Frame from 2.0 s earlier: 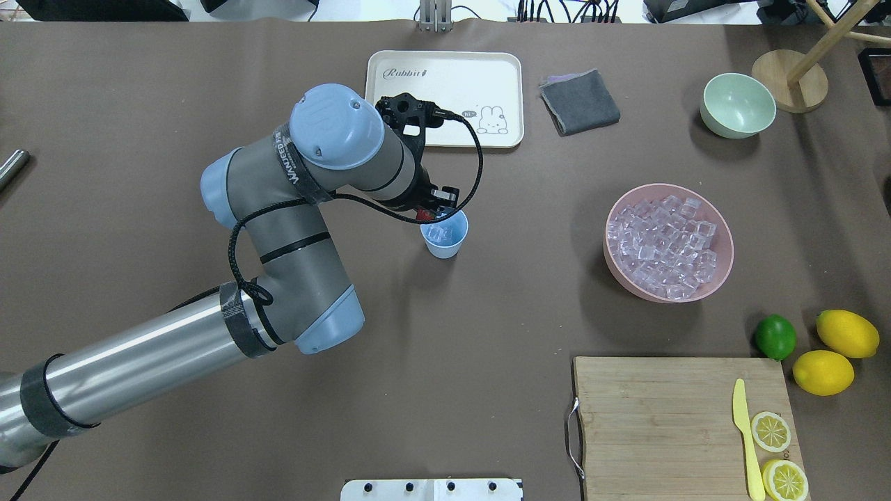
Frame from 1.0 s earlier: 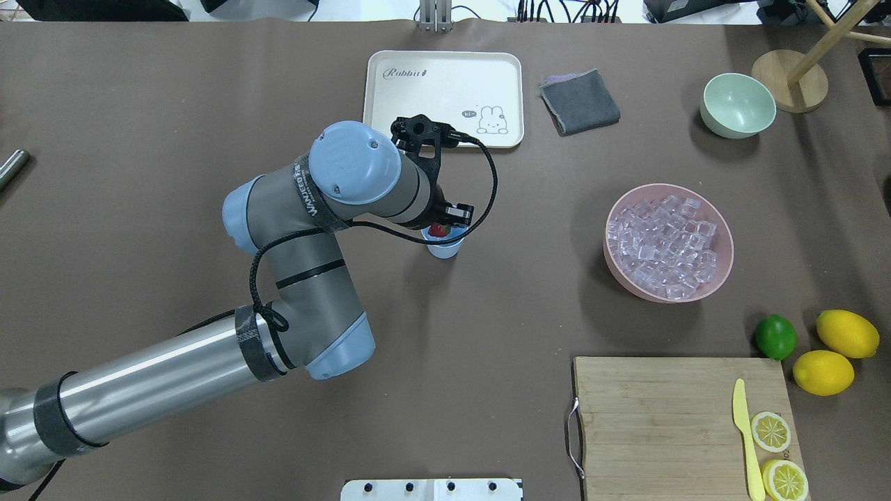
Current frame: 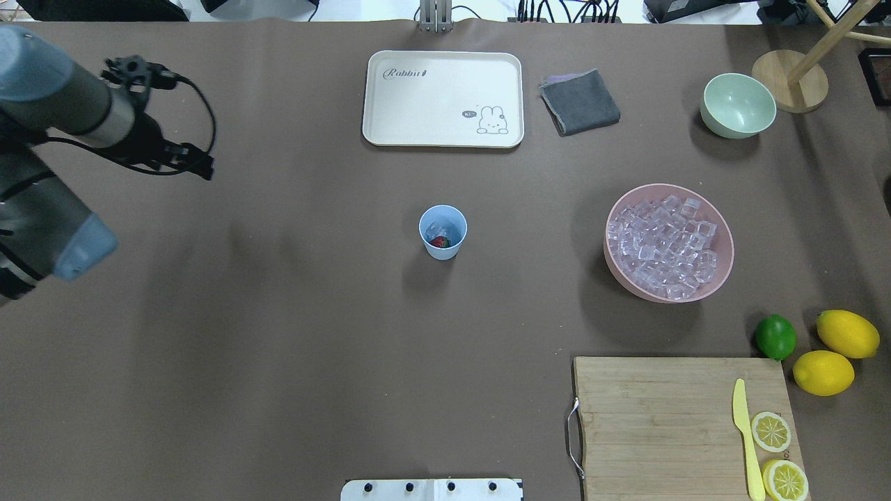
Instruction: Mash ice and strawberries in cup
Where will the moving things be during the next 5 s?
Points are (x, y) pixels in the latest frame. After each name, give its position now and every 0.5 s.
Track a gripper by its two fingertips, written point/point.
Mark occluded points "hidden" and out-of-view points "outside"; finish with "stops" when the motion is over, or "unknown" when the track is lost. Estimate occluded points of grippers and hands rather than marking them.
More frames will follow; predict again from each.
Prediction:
steel muddler with black tip: hidden (10, 168) (10, 168) (10, 168) (10, 168) (10, 168) (10, 168) (7, 164) (12, 115) (82, 46) (183, 45)
robot's left gripper: (153, 164)/(199, 174) outside/(36, 154) outside outside outside/(10, 181) outside/(21, 187) outside/(13, 184) outside/(6, 176) (15, 96)/(29, 101) (86, 20)/(100, 25) outside/(195, 2)

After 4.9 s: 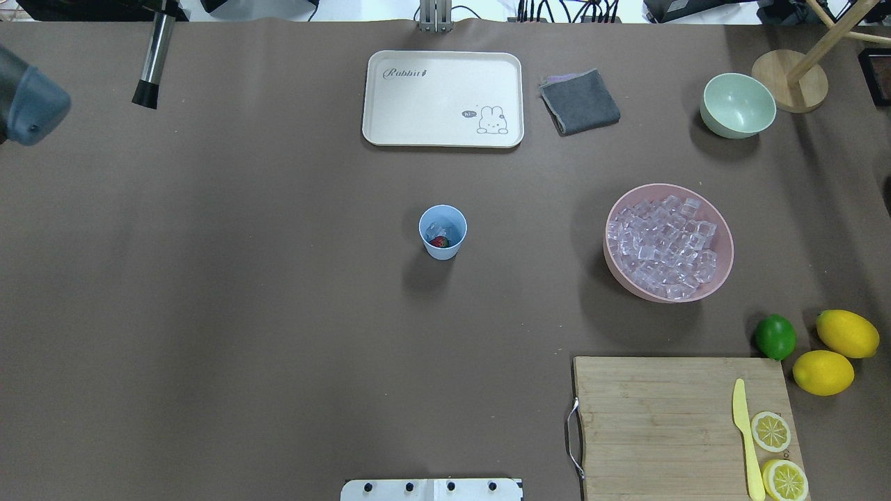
steel muddler with black tip: (159, 39) (263, 65) (368, 91) (410, 137) (422, 166) (433, 166) (440, 168) (441, 180) (441, 167) (442, 156) (443, 170)
robot's left gripper: (163, 5)/(176, 9) outside (379, 49)/(391, 54) (417, 139)/(425, 149) (422, 148)/(430, 159) (432, 137)/(442, 148) (439, 144)/(448, 155) (440, 161)/(450, 172) (439, 145)/(449, 155) (439, 130)/(449, 141) (440, 154)/(450, 164)

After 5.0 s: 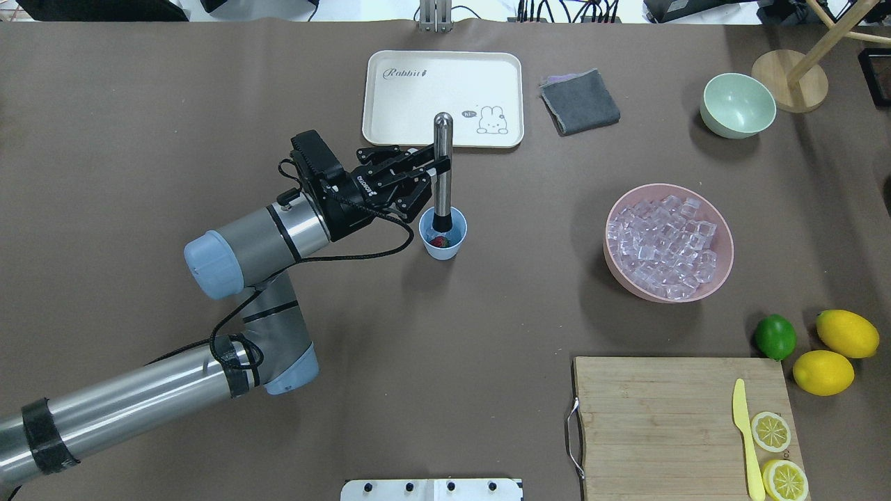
steel muddler with black tip: (443, 171) (443, 166) (387, 142) (295, 131) (115, 152) hidden hidden hidden hidden hidden hidden
robot's left gripper: (440, 155)/(450, 165) (439, 138)/(449, 149) (393, 108)/(403, 114) (262, 95)/(273, 97) (105, 107)/(117, 106) outside outside outside outside outside outside

